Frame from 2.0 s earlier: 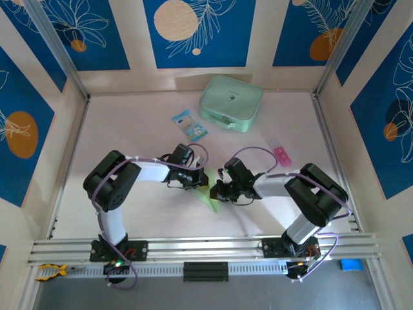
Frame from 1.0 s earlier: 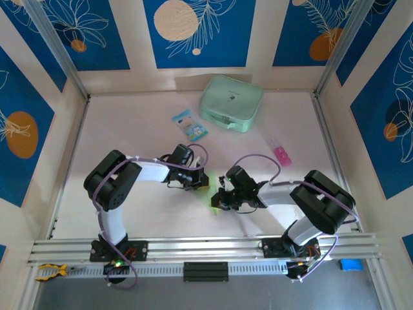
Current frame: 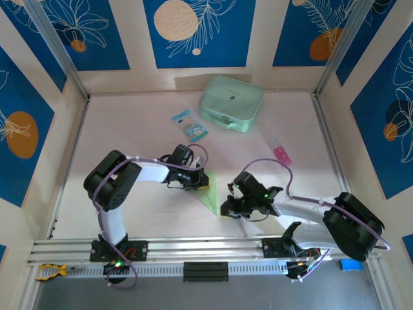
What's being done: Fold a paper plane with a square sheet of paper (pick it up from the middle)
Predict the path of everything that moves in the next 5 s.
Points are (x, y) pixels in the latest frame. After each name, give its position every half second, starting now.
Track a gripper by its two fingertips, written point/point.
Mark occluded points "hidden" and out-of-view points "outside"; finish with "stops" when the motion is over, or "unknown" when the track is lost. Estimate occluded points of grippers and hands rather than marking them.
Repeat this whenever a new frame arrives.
robot's right gripper: (221, 213)/(222, 213) (210, 194)/(210, 194) (207, 195)/(207, 195) (210, 199)/(210, 199) (216, 210)/(216, 210) (215, 211)/(216, 212) (222, 214)/(222, 214) (211, 195)/(212, 195) (214, 200)/(214, 200) stops

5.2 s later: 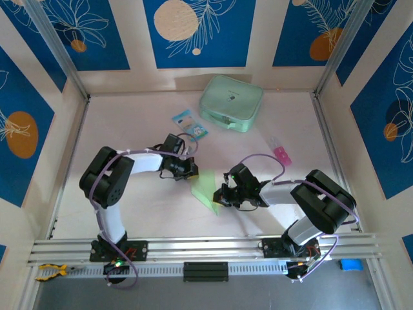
robot's left gripper: (198, 175)/(198, 175) (194, 169)/(194, 169) (204, 180)/(204, 180) (205, 181)/(205, 181) (204, 185)/(204, 185) (204, 185)/(204, 185) (204, 185)/(204, 185) (203, 184)/(204, 184) (206, 177)/(206, 177) (203, 182)/(203, 182) (202, 183)/(202, 182)
robot's right gripper: (214, 200)/(214, 201) (214, 200)/(214, 201) (216, 199)/(221, 201) (223, 206)/(229, 209) (222, 208)/(229, 212) (220, 210)/(225, 213) (218, 211)/(223, 214) stops

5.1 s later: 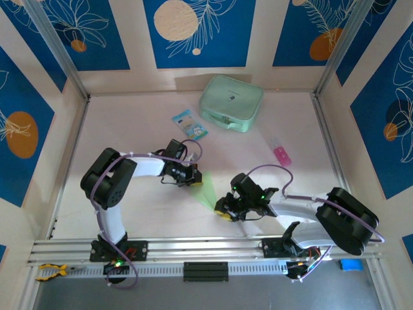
robot's right gripper: (216, 210)/(222, 214) (215, 206)/(220, 211) (217, 208)/(223, 212) (216, 210)/(222, 215) (215, 209)/(220, 214) (213, 197)/(219, 200) (211, 195)/(217, 198) (211, 193)/(218, 196) (211, 194)/(217, 196) (212, 196)/(217, 198) (211, 198)/(215, 200)

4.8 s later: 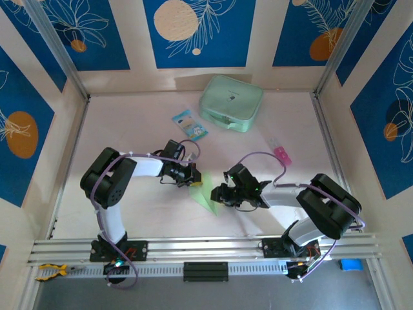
light green folded paper: (202, 191) (202, 191) (203, 189) (217, 183) (234, 174) (230, 173) (219, 180) (218, 180) (217, 181) (214, 186) (212, 188)
robot's left gripper: (201, 182)/(202, 182) (201, 182)/(202, 182) (201, 181)/(202, 181) (191, 175)/(197, 172) (173, 177)/(182, 174) (149, 169)/(161, 165) (130, 163)/(145, 158) (148, 170)/(159, 167) (159, 173)/(168, 170) (163, 177)/(171, 173) (176, 177)/(180, 176)
robot's right gripper: (211, 197)/(216, 199) (210, 198)/(214, 199) (211, 199)/(212, 200) (217, 190)/(218, 190) (239, 181)/(240, 181) (238, 178)/(240, 178) (204, 192)/(209, 189) (216, 183)/(220, 184) (216, 191)/(219, 192) (201, 192)/(205, 197) (217, 183)/(221, 187)

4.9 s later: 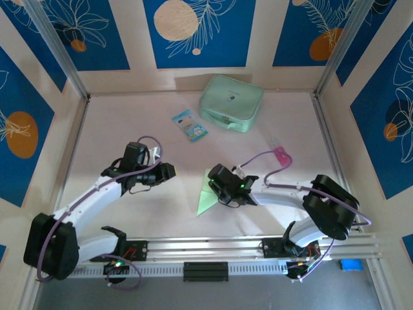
robot's left gripper: (171, 176)/(176, 173) (204, 179)/(205, 179) (210, 179)/(211, 179) (207, 186)/(208, 186) (207, 186)/(207, 185) (207, 186)/(207, 185) (207, 185)/(208, 185) (207, 185)/(208, 185) (207, 185)/(207, 185) stops
robot's right gripper: (214, 183)/(218, 188) (221, 188)/(226, 191) (224, 189)/(229, 193) (224, 190)/(230, 195) (219, 189)/(225, 194) (217, 184)/(222, 189) (219, 182)/(224, 187) (217, 181)/(220, 184) (219, 181)/(223, 185) (221, 180)/(222, 181) (221, 184)/(221, 185)

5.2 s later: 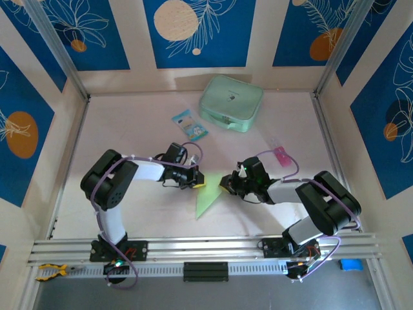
robot's left gripper: (205, 184)/(205, 183) (205, 183)/(205, 183) (205, 183)/(206, 183) (205, 183)/(206, 183) (202, 181)/(207, 182) (202, 198)/(209, 206) (201, 195)/(207, 203) (201, 196)/(205, 202) (203, 193)/(208, 199) stops

